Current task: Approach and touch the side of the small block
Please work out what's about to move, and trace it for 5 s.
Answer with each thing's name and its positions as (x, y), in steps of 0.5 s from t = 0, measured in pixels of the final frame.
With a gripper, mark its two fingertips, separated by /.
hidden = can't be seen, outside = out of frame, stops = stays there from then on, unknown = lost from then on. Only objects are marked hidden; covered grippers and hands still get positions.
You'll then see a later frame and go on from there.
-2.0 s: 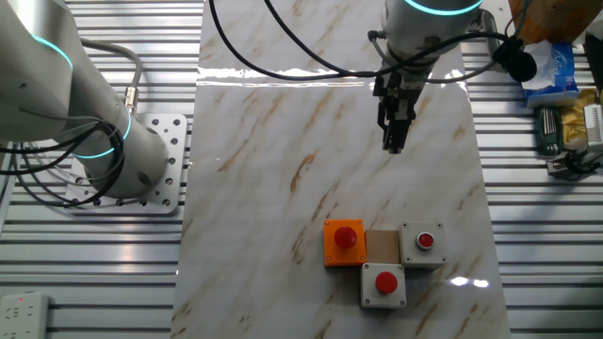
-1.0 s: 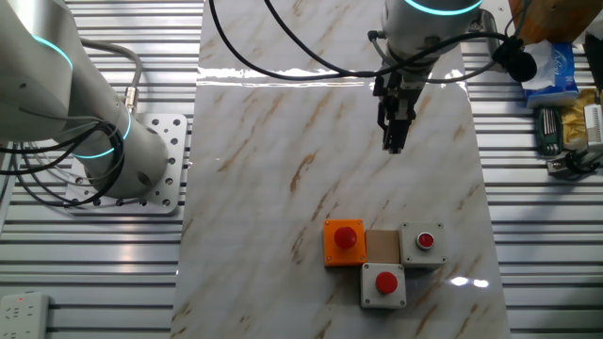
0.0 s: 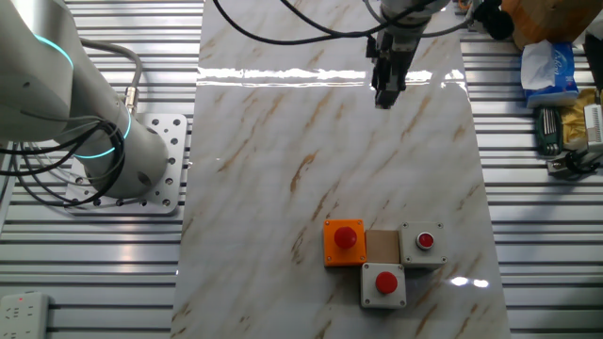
gripper: (379, 80)/(379, 103) (379, 91)/(379, 93) (379, 92)/(379, 92) (378, 93)/(378, 93) (379, 114)/(379, 114) (361, 141)/(361, 141) (351, 147)/(351, 147) (352, 146)/(352, 146) (352, 169)/(352, 169) (365, 199)/(365, 199) (367, 201)/(367, 201)

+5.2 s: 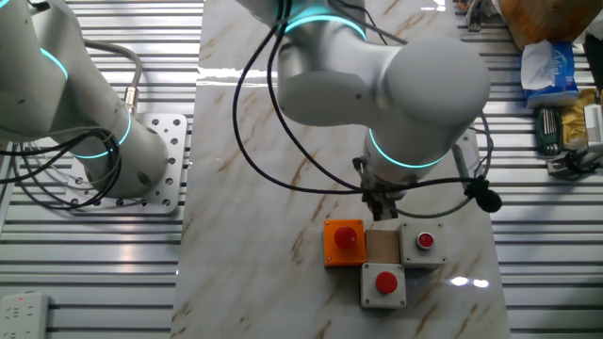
gripper: (371, 202)/(371, 202) (371, 205)/(371, 205) (374, 213)/(374, 213) (374, 213)/(374, 213) (376, 213)/(376, 213) (377, 213)/(377, 213) (377, 213)/(377, 213) (377, 215)/(377, 215) (376, 218)/(376, 218) (375, 220)/(375, 220) (374, 223)/(374, 223)

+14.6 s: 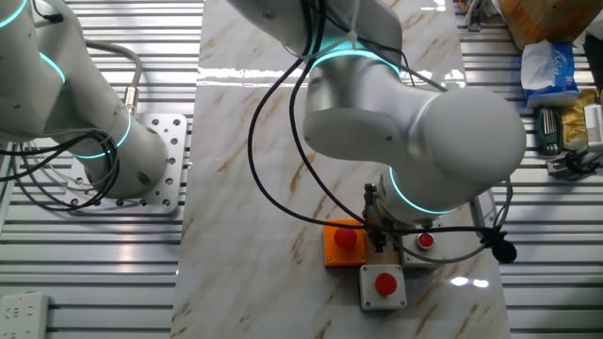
gripper: (369, 229)/(369, 229) (368, 230)/(368, 230) (369, 230)/(369, 230) (368, 229)/(368, 229) (369, 230)/(369, 230) (369, 230)/(369, 230) (370, 229)/(370, 229) (375, 214)/(375, 214) (376, 184)/(376, 184) (382, 156)/(382, 156) (382, 156)/(382, 156)

